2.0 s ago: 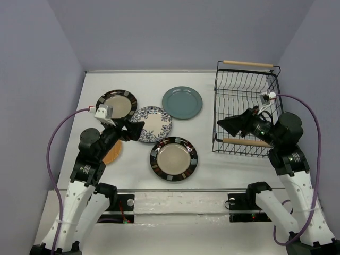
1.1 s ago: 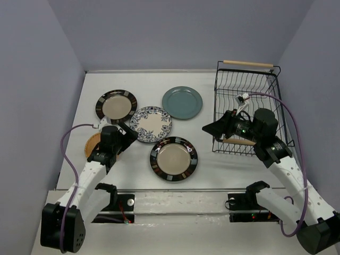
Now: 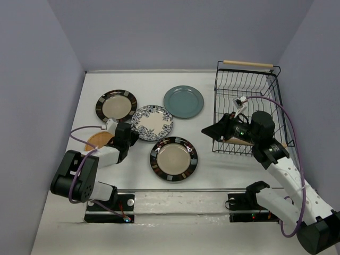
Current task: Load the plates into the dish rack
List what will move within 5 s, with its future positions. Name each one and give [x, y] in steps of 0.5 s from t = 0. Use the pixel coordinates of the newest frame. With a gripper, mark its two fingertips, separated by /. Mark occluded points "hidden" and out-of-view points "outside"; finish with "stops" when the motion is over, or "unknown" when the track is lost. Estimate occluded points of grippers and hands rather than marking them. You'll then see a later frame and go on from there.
blue floral plate: [152, 123] [148, 126] [153, 122] [163, 124] [183, 113] [235, 90] [261, 87] [266, 91] [265, 94] [263, 90] [263, 89]
robot's left gripper: [137, 132]/[137, 132] [130, 132]/[130, 132] [127, 125]/[127, 125] [139, 126]/[139, 126] [134, 120]/[145, 120] [136, 129]/[149, 133] [140, 134]/[152, 142] [141, 136]/[153, 144] [142, 136]/[155, 144] [144, 135]/[157, 142] [146, 142]/[161, 143]
robot's right gripper: [201, 130]/[207, 128] [196, 131]/[203, 129] [178, 123]/[189, 121] [174, 122]/[181, 120] [189, 120]/[189, 119] [255, 89]/[257, 90] [277, 90]/[278, 90] [276, 86]/[278, 86] [275, 91]/[277, 91] [270, 87]/[272, 87] [265, 82]/[280, 85]

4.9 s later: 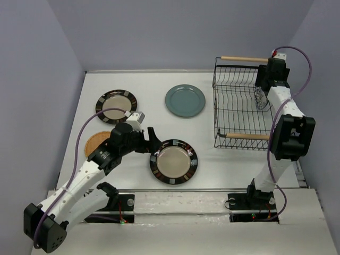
dark-rimmed beige plate: [174, 161] [174, 161] [174, 161] [181, 160] [167, 149] [166, 124] [168, 116] [185, 106] [219, 88] [251, 83] [253, 86]
robot's left gripper: [147, 141]/[162, 143] [141, 147]/[157, 146] [149, 159]/[160, 158] [165, 157]/[165, 157] [150, 146]/[150, 146] [140, 120]/[140, 120] [148, 118]/[148, 118] [143, 116]/[152, 116] [130, 124]/[145, 126] [136, 129]/[151, 133] [138, 131]/[153, 136]
robot's right gripper: [264, 82]/[280, 85] [258, 71]/[275, 78] [234, 87]/[249, 91] [223, 99]/[236, 102] [209, 111]/[218, 108] [191, 123]/[199, 119] [186, 120]/[192, 116] [190, 118]/[190, 118] [243, 82]/[244, 82] [262, 81]/[263, 81] [268, 84]/[268, 84]

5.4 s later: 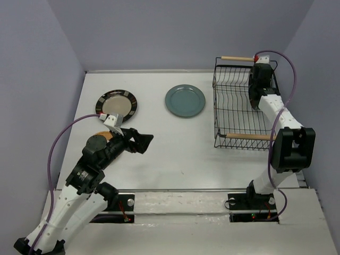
teal plate: [185, 101] [185, 101] [185, 101] [185, 101] [185, 101] [185, 101] [185, 101] [186, 101] [180, 106] [174, 102] [175, 102]
robot's left gripper: [138, 130]/[153, 135] [138, 130]/[153, 134] [138, 130]/[153, 134] [139, 131]/[154, 134] [141, 132]/[156, 134] [154, 126]/[166, 121] [163, 111]/[171, 105] [169, 102]/[172, 99] [168, 102]/[168, 102] [154, 104]/[154, 104] [152, 97]/[152, 97]
robot's right gripper: [266, 86]/[267, 86] [265, 87]/[266, 87] [264, 88]/[264, 88] [260, 84]/[272, 86] [261, 72]/[276, 76] [245, 78]/[257, 82] [212, 112]/[221, 113] [213, 112]/[222, 112] [212, 111]/[221, 112] [204, 105]/[216, 106] [193, 102]/[204, 103]

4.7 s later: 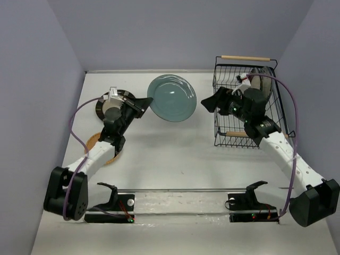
teal plate: [172, 98] [177, 105] [181, 108] [217, 85] [245, 71] [245, 77] [245, 84] [244, 86] stops
robot's left gripper: [151, 98]/[151, 97] [154, 99]/[154, 99] [154, 104]/[156, 101] [140, 114]/[151, 113] [131, 125]/[146, 126] [135, 127]/[150, 129] [136, 128]/[151, 131] [136, 128]/[151, 131] [136, 128]/[151, 131] [135, 128]/[151, 130] [127, 126]/[143, 125]
robot's right gripper: [201, 101]/[213, 102] [191, 103]/[200, 104] [192, 104]/[192, 104] [236, 75]/[237, 75] [260, 70]/[261, 70] [258, 71]/[259, 71] [253, 78]/[254, 78] [251, 81]/[252, 81] [249, 84]/[251, 84] [245, 78]/[257, 78] [236, 66]/[249, 69]

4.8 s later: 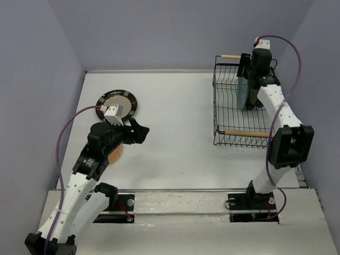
dark-rimmed beige plate: [116, 107] [116, 107] [116, 107] [116, 107] [119, 106] [124, 103] [132, 99] [150, 99] [162, 107] [183, 98] [219, 69]
robot's left gripper: [132, 127]/[148, 128] [120, 123]/[136, 118] [104, 110]/[114, 98] [94, 122]/[101, 108] [99, 112]/[103, 103] [104, 101]/[104, 101] [113, 101]/[113, 101] [127, 98]/[127, 98] [137, 102]/[137, 102] [133, 109]/[142, 108] [153, 127]/[164, 135]
robot's right gripper: [243, 69]/[257, 71] [218, 85]/[228, 86] [195, 108]/[202, 106] [196, 116]/[202, 112] [193, 117]/[199, 114] [189, 116]/[195, 113] [180, 106]/[189, 104] [176, 102]/[188, 102] [174, 105]/[178, 104] [189, 103]/[189, 103] [238, 60]/[239, 60]

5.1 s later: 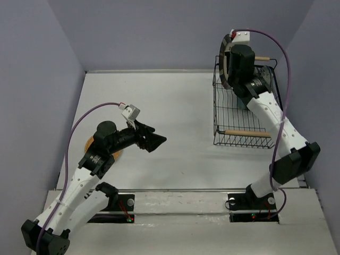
dark-rimmed beige plate: [227, 62] [233, 78] [234, 84] [236, 85] [236, 84] [236, 83] [235, 84] [233, 86] stops
robot's left gripper: [154, 129]/[165, 137] [155, 132]/[167, 141] [153, 132]/[166, 139] [153, 132]/[166, 138] [152, 131]/[165, 138] [152, 131]/[165, 138] [152, 132]/[165, 138] [152, 131]/[165, 137] [151, 131]/[164, 136] [145, 128]/[159, 132] [119, 115]/[135, 113]
robot's right gripper: [240, 59]/[240, 59] [243, 70]/[243, 70] [244, 77]/[244, 77] [244, 77]/[244, 76] [244, 76]/[245, 76] [248, 67]/[248, 67] [244, 79]/[245, 79] [242, 81]/[242, 81] [237, 75]/[245, 76] [230, 71]/[244, 71] [168, 81]/[175, 79]

